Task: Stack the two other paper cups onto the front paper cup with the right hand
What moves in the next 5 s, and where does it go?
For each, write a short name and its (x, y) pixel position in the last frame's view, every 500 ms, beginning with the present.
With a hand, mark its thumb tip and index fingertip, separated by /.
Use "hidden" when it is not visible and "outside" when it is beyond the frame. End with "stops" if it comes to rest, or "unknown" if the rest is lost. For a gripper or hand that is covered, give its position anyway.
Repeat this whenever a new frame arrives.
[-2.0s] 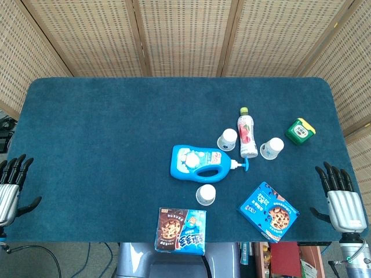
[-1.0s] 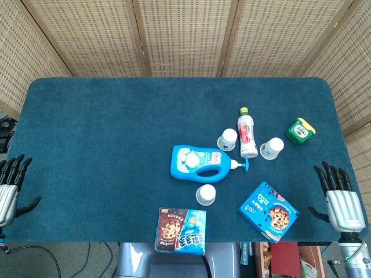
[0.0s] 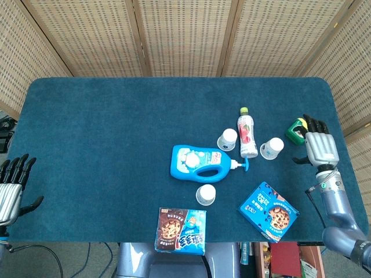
white paper cup: (271, 149) (271, 149) (271, 149) (271, 149) (271, 149) (270, 149) (272, 143) (265, 151) (250, 172) (230, 190) (221, 190)
left robot hand: (43, 197)/(35, 158) (45, 197)/(40, 159) (47, 197)/(43, 159) (49, 197)/(45, 159) (51, 198)/(48, 160) stops
right robot hand: (293, 159)/(293, 129) (292, 156)/(291, 128) (286, 155)/(285, 129) (281, 156)/(281, 131) (277, 156)/(278, 136) (273, 155)/(274, 138) (276, 150)/(276, 132) (270, 159)/(270, 139) (256, 181)/(255, 162) (238, 198)/(235, 178) (228, 198)/(224, 179)

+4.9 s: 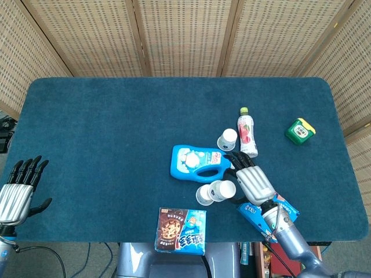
white paper cup: (222, 191) (216, 188) (214, 189) (212, 194) (210, 192) (206, 194) stops
right robot hand: (229, 199)/(225, 180) (224, 196)/(219, 178) (223, 196)/(219, 178) (221, 204)/(214, 184) (223, 200)/(213, 174) (229, 185)/(222, 159) (232, 168)/(227, 143) (237, 152)/(232, 127) (235, 145)/(232, 122) (233, 145)/(231, 124) (230, 148)/(229, 129)

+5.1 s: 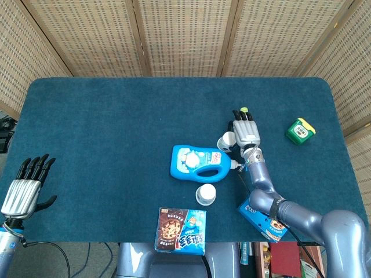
white paper cup: (227, 142) (224, 138) (225, 139) (230, 164) (226, 179) (216, 188) (214, 188) (211, 193) (209, 193) stops
right robot hand: (230, 148)/(228, 130) (227, 144)/(226, 126) (230, 147)/(227, 127) (236, 173)/(234, 152) (231, 188)/(228, 167) (222, 196)/(217, 177) (221, 196)/(216, 177) (217, 202)/(213, 182) (215, 201)/(210, 178) (222, 200)/(212, 165) (245, 192)/(238, 155)

